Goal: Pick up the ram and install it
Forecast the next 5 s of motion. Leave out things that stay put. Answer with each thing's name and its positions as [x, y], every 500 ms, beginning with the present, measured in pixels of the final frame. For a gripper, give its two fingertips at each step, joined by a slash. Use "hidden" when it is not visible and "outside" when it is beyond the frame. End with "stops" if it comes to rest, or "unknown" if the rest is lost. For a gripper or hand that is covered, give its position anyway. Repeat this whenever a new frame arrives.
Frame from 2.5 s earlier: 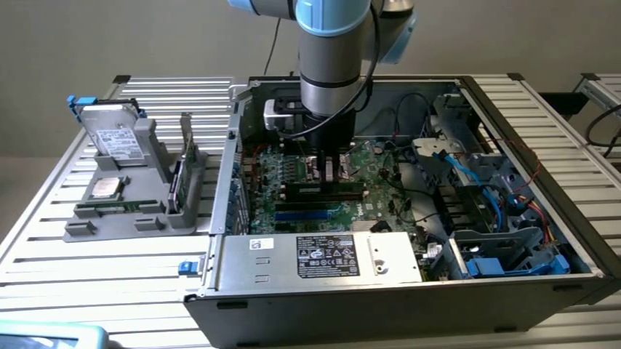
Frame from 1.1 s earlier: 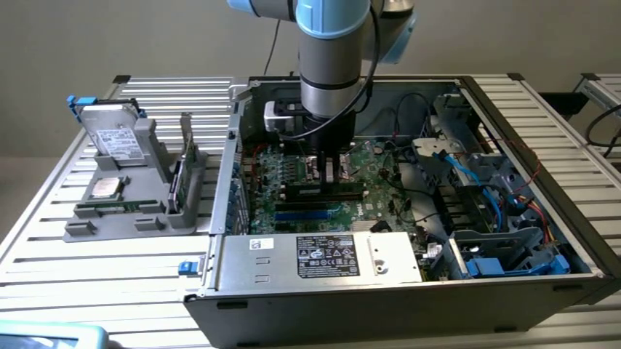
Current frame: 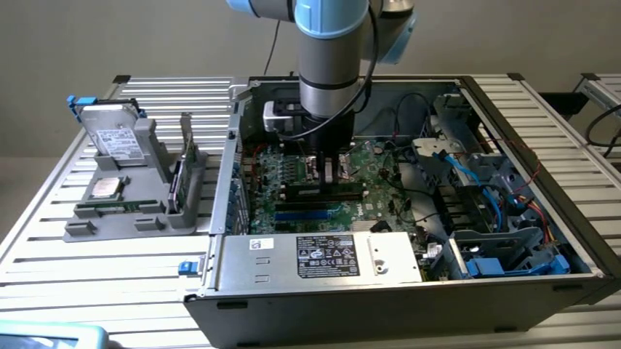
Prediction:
gripper: [325, 190]/[325, 192] [325, 190]/[325, 192] [325, 191]/[325, 192] [325, 191]/[325, 193] [325, 191]/[325, 193] [325, 192]/[325, 194] [325, 190]/[325, 196] [325, 185]/[325, 193] [326, 176]/[326, 184] [328, 170]/[329, 178] [329, 170]/[329, 178]

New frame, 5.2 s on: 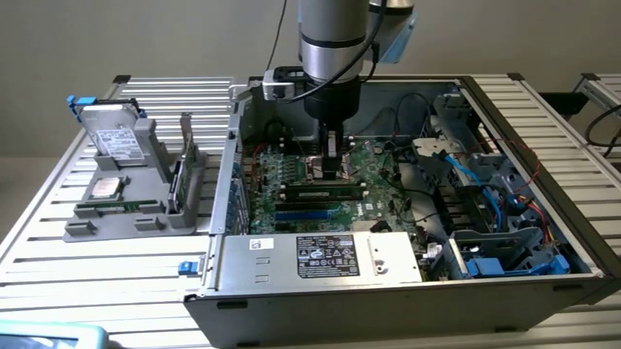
gripper: [329, 170]/[329, 178] [329, 170]/[329, 178] [329, 170]/[329, 178] [329, 172]/[329, 172] [333, 172]/[333, 173] [334, 177]/[334, 177] [335, 180]/[335, 181] [338, 183]/[338, 183] [343, 185]/[343, 185] stops

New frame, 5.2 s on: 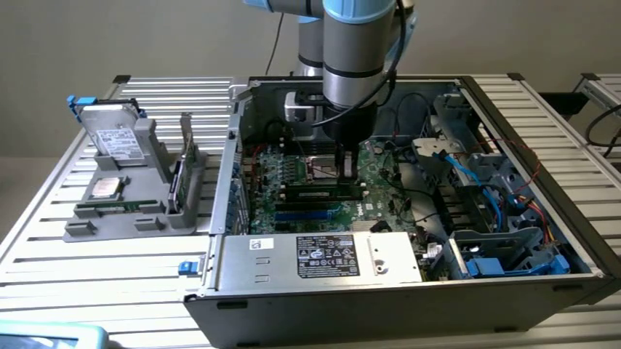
gripper: [343, 188]/[343, 189] [342, 187]/[342, 187] [342, 186]/[342, 187] [342, 188]/[342, 188] [342, 181]/[342, 181] [339, 177]/[339, 177] [337, 177]/[337, 177] [333, 178]/[333, 178] [321, 180]/[321, 180] [313, 183]/[313, 184] [314, 184]/[314, 184]

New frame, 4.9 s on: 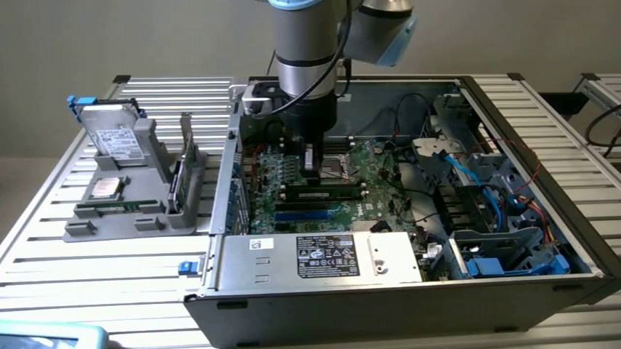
gripper: [314, 184]/[314, 184] [315, 186]/[315, 186] [316, 187]/[316, 187] [316, 188]/[316, 188] [316, 189]/[316, 189] [316, 190]/[316, 190] [317, 185]/[317, 185] [320, 176]/[320, 176] [327, 167]/[327, 167] [333, 159]/[333, 160] [333, 159]/[333, 160]

